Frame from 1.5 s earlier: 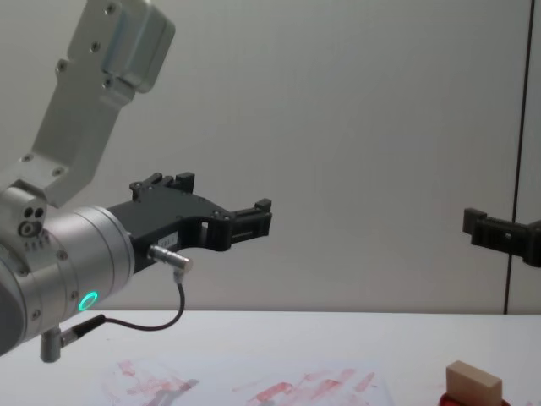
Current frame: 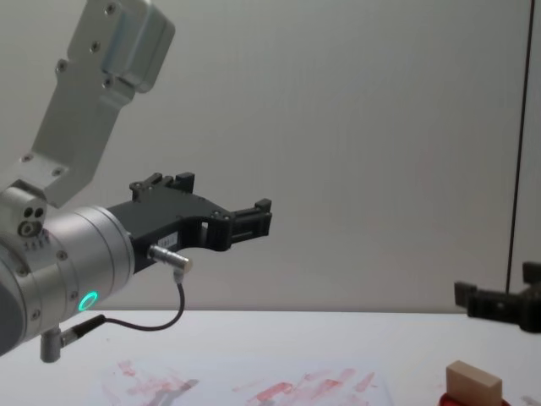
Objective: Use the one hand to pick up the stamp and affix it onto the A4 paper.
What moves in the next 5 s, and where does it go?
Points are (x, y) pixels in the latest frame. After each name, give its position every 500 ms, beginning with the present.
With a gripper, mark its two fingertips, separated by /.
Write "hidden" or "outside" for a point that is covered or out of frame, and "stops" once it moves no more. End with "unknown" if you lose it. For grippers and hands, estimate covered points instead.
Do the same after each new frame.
wooden block stamp: (474, 387) (474, 387) (474, 387) (474, 387) (467, 380) (440, 370) (399, 359) (365, 356) (360, 378) (357, 383) (382, 366)
right gripper: (460, 293)/(528, 271) (455, 338)/(516, 312) (451, 377)/(510, 348) (454, 390)/(491, 368) (455, 378)/(480, 364) (431, 368)/(450, 356) (390, 357)/(409, 345) (355, 353)/(375, 342) (349, 374)/(369, 362) (347, 380)/(366, 368) (372, 361)/(392, 350)

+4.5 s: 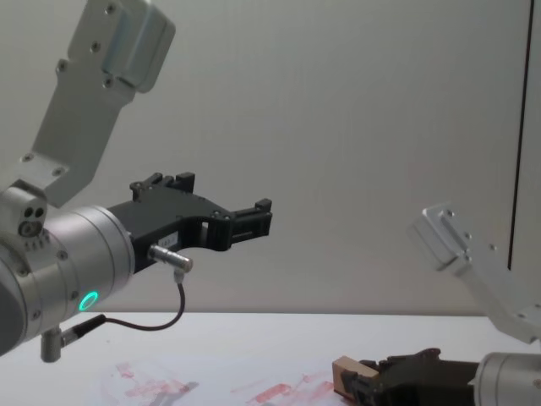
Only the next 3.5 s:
wooden block stamp: (357, 383) (382, 366) (408, 348) (434, 331) (455, 355) (470, 372) (473, 381) (477, 390)
right gripper: (347, 380)/(366, 368) (372, 361)/(392, 350) (398, 343)/(418, 332) (424, 325)/(445, 314) (446, 350)/(466, 339) (455, 360)/(482, 347) (447, 347)/(488, 329) (438, 333)/(494, 311)

